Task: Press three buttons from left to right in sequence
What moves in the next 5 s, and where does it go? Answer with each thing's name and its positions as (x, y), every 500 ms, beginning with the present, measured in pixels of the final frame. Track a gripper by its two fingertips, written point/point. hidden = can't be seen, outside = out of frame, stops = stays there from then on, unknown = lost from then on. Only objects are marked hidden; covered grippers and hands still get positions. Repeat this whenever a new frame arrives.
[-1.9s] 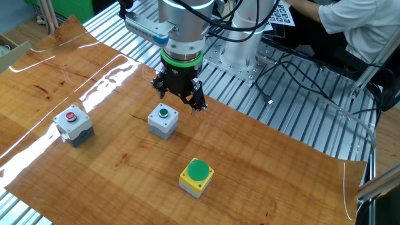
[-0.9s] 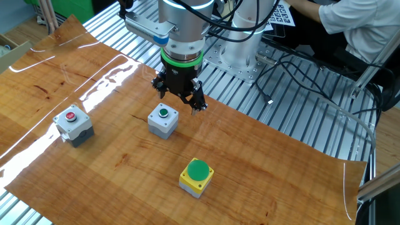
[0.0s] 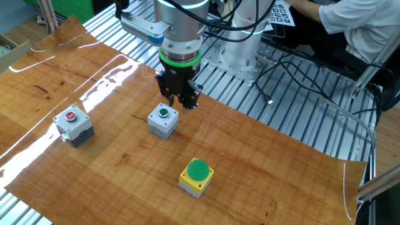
gripper: (188, 112)/(169, 102) (180, 108)/(177, 107) (177, 107)/(177, 107) (164, 111)/(164, 111) (148, 116)/(148, 116) (137, 119)/(137, 119) (124, 126)/(124, 126) (114, 127)/(114, 127) (110, 124)/(110, 124) stops

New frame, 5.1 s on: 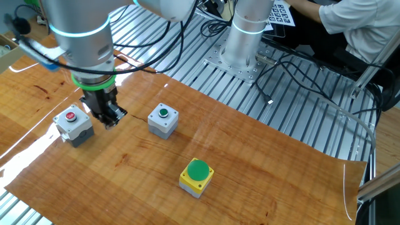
gripper: (109, 128)/(109, 128) (109, 126)/(109, 126) (109, 127)/(109, 127) (106, 124)/(106, 124) (89, 120)/(89, 120) (77, 115)/(77, 115) stops

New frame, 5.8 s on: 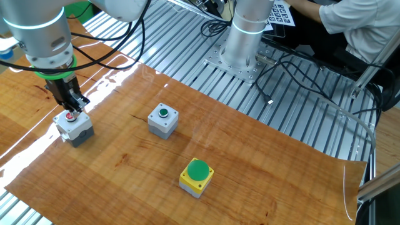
gripper: (76, 115)/(74, 114) (75, 115)/(75, 115) (75, 115)/(75, 115) (73, 112)/(69, 107) (73, 113)/(69, 109) (74, 116)/(70, 111) (74, 119)/(70, 114) (74, 120)/(70, 116) (75, 120)/(72, 116) (75, 121)/(72, 116) (78, 117)/(74, 112)

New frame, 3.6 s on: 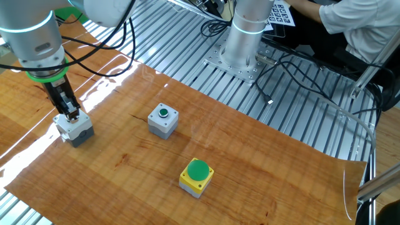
gripper: (74, 120)/(70, 116) (75, 121)/(72, 116) (75, 121)/(72, 117) (78, 116)/(75, 111) (84, 111)/(80, 106) (83, 107)/(83, 107) (83, 106)/(83, 106) (82, 108)/(82, 108) (88, 107)/(88, 107) (116, 101)/(111, 98) (144, 98)/(140, 94)

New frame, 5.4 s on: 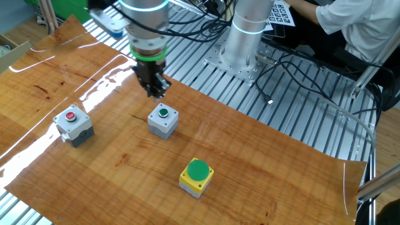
gripper: (158, 99)/(154, 95) (162, 104)/(156, 98) (163, 103)/(156, 98) (162, 103)/(156, 98) (162, 103)/(156, 98) (164, 104)/(155, 97) (164, 105)/(155, 98) (165, 110)/(156, 103) stops

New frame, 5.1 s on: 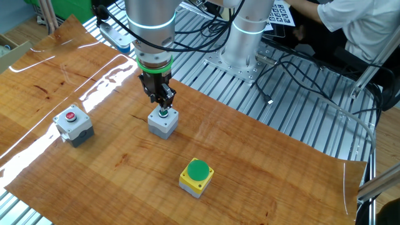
gripper: (163, 108)/(155, 101) (163, 110)/(155, 103) (164, 111)/(155, 103) (164, 105)/(156, 98) (168, 106)/(160, 98) (174, 110)/(173, 110) (179, 123)/(179, 123) (179, 125)/(179, 125) (179, 126)/(179, 126) (178, 127)/(178, 127) (187, 135)/(187, 135)

